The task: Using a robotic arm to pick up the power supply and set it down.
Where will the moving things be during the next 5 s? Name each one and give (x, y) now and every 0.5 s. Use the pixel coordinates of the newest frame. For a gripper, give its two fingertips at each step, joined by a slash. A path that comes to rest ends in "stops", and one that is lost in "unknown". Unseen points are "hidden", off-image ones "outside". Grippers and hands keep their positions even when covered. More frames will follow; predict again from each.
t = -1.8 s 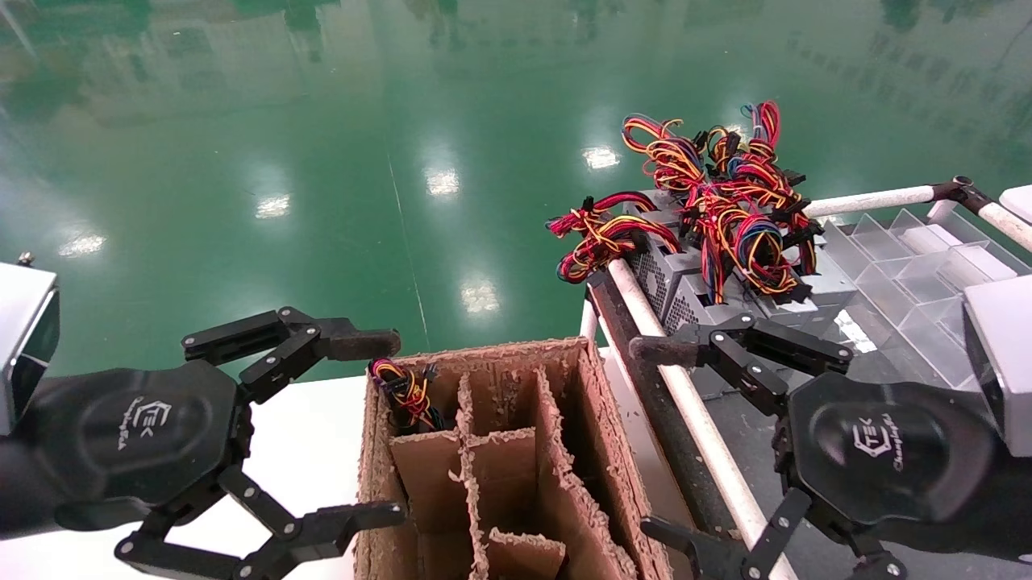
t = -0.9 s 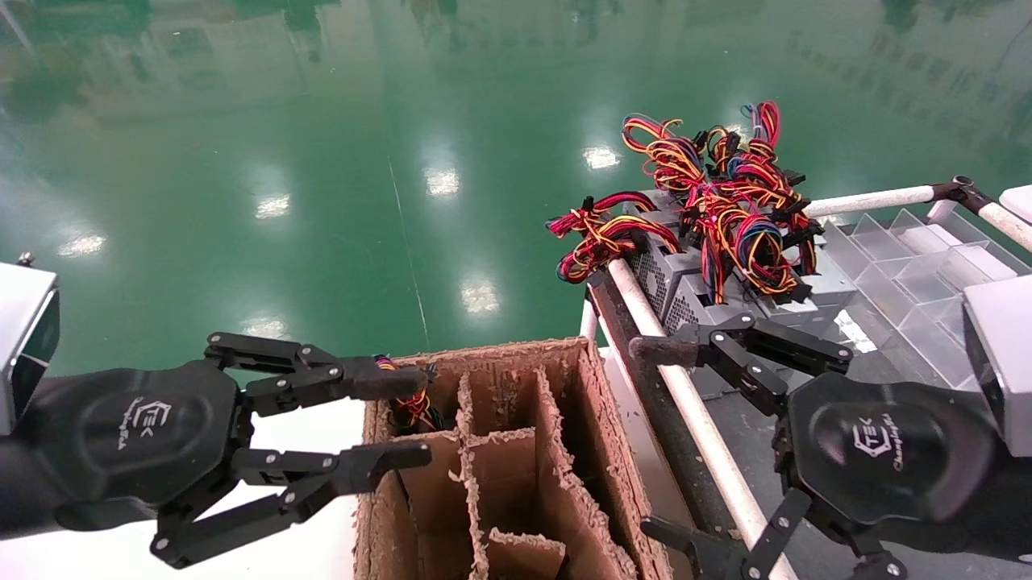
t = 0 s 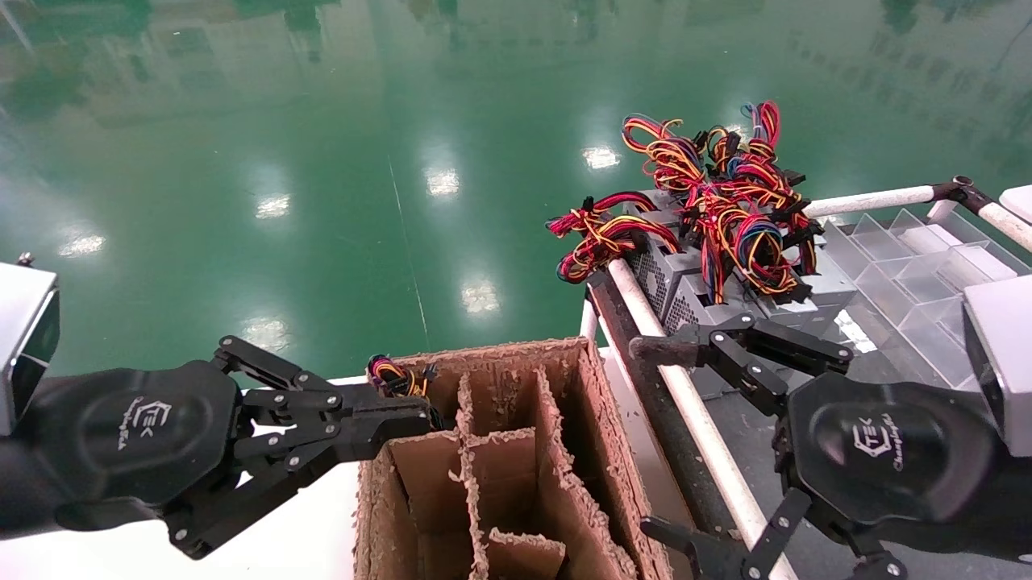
robot's left gripper: (429, 423)/(429, 412) (428, 437)/(427, 399) (416, 477)/(417, 368) (398, 510)/(402, 346) (391, 520)/(397, 341) stops
robot's right gripper: (614, 513)/(626, 375) (554, 426)/(581, 334) (504, 375)/(536, 304) (492, 372)/(525, 308) (432, 364)/(471, 312) (406, 366)/(446, 315) (382, 372)/(425, 320) (376, 381)/(419, 330) (371, 377)/(407, 334) (374, 371)/(392, 348) (377, 362)/(382, 356)

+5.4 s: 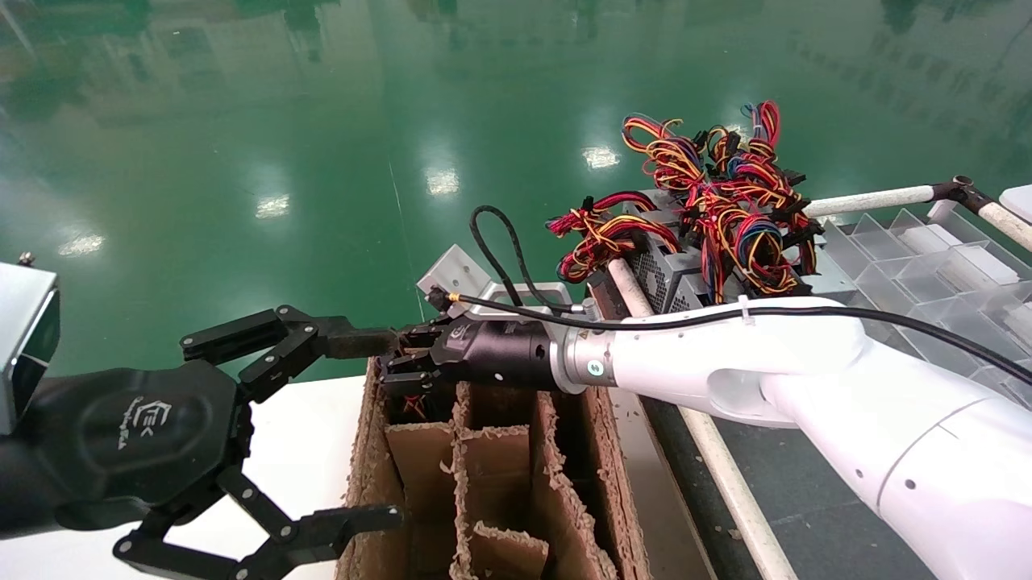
grey power supply with coloured wires: (414, 424) (408, 409) (409, 380) (466, 315) (585, 278) (684, 326) (800, 346) (863, 398) (832, 456) stops
robot's right gripper: (375, 351)/(377, 348) (359, 333)/(361, 330) (354, 279)/(357, 276) (447, 154)/(449, 151) (583, 109)/(585, 106) (728, 150)/(730, 146) (889, 170)/(892, 167) (921, 231)/(923, 228) (829, 254)/(831, 251) (799, 224)/(801, 221) (793, 173)/(799, 168)

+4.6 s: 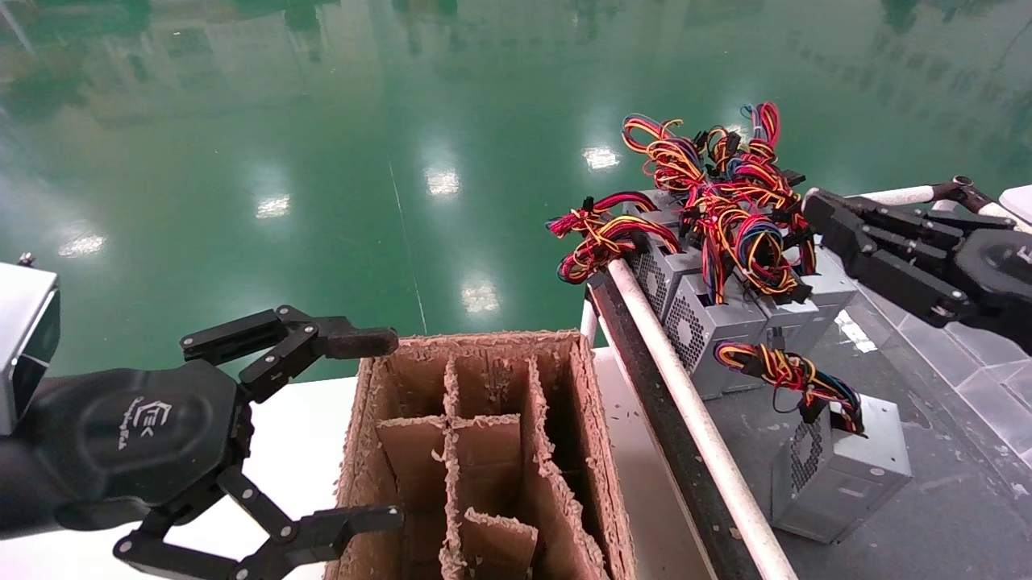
robot's right gripper: (797, 214)/(800, 212) (790, 166)/(799, 157) (732, 181)/(759, 145) (670, 270)/(705, 185) (635, 383)/(660, 260) (622, 490)/(634, 348) (622, 539)/(630, 391) (622, 532)/(631, 385) stops

